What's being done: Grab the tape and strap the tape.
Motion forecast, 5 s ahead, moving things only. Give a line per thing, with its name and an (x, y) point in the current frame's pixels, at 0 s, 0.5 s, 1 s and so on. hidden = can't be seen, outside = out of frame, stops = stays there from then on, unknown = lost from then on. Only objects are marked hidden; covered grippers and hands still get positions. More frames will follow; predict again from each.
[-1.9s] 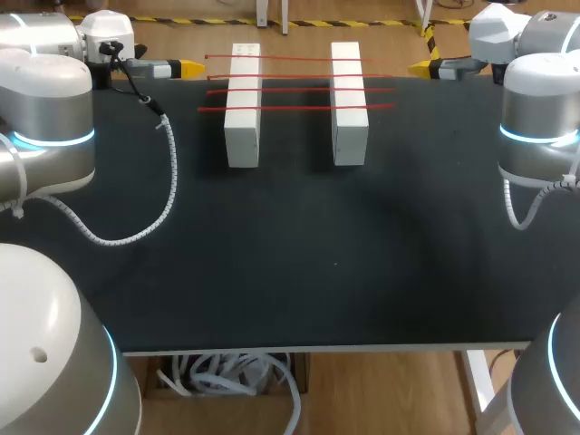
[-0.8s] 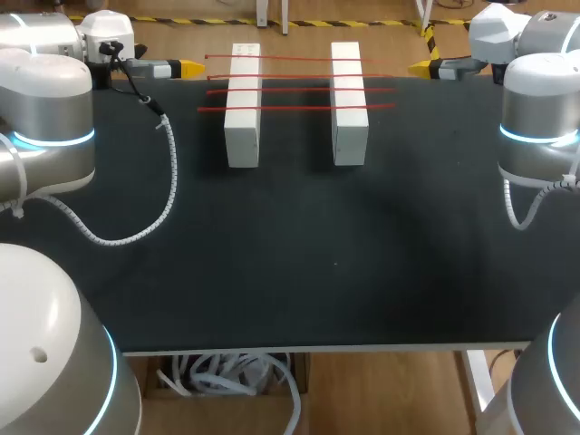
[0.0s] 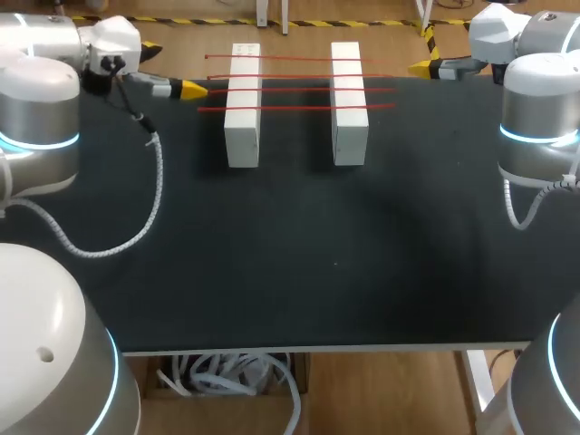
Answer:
red cable tie: (296, 108) (296, 108) (296, 108) (296, 108) (296, 108) (296, 108) (296, 108) (296, 108) (296, 108) (294, 101) (302, 97)
robot's left gripper: (181, 66) (182, 82) (194, 94) (196, 102) (200, 106) (202, 108) (201, 106) (200, 109) (200, 108) (198, 100) (205, 85)

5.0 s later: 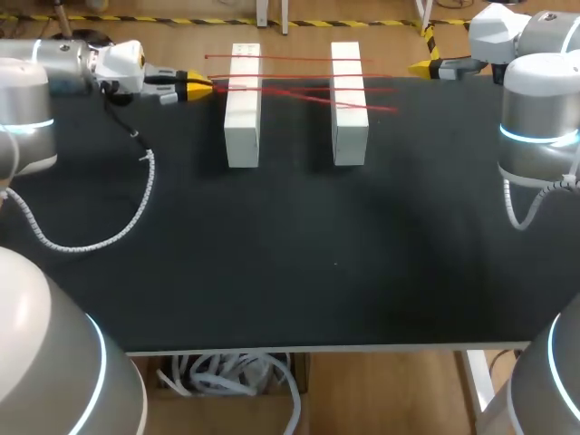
red cable tie: (302, 97) (307, 82) (304, 61) (313, 37) (320, 28) (320, 26) (331, 18) (338, 13) (342, 13) (351, 12) (353, 12)
robot's left gripper: (205, 85) (215, 58) (217, 31) (222, 13) (224, 13) (224, 10) (231, 8) (247, 4) (259, 2) (266, 1) (266, 2)

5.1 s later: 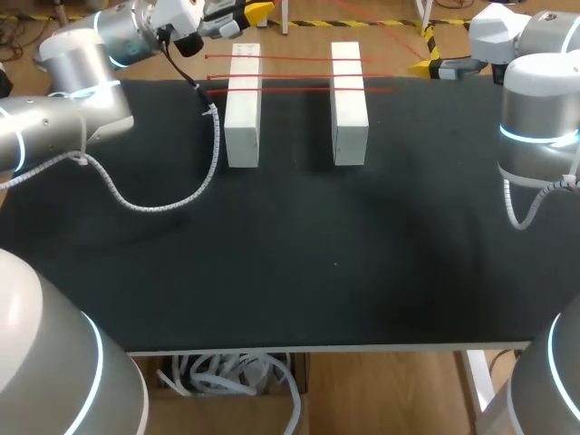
robot's right gripper: (439, 46) (439, 46) (428, 63) (435, 62) (434, 63) (445, 57) (438, 67) (447, 59) (432, 54) stops

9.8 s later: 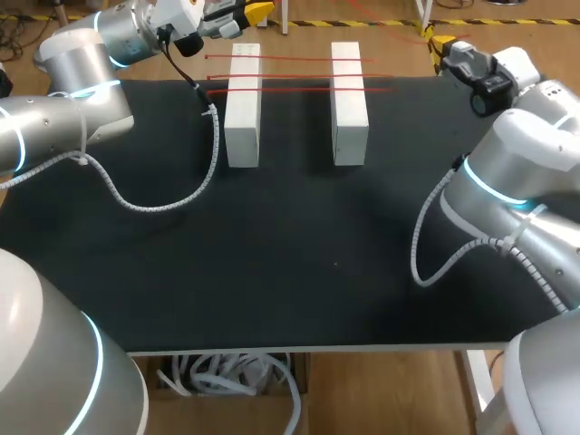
red cable tie: (367, 14) (366, 13) (369, 13) (370, 10) (372, 10) (372, 13) (372, 15) (373, 45) (373, 51) stops
robot's left gripper: (266, 2) (266, 2) (268, 3) outside (271, 7) outside (270, 4) outside outside outside outside

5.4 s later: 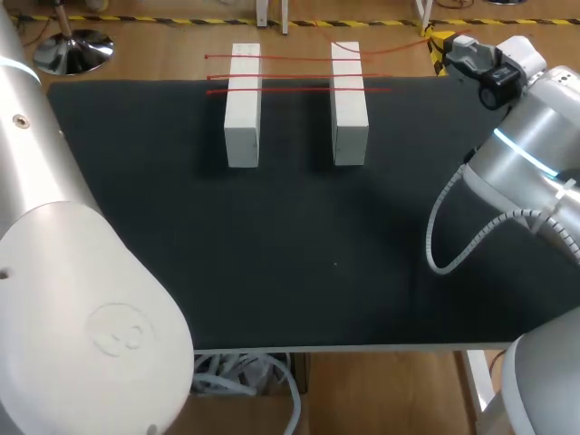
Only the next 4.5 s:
robot's right gripper: (437, 40) (438, 41) (436, 39) (432, 33) (426, 31) (430, 26) (426, 24) (427, 16) (422, 8) (433, 16)

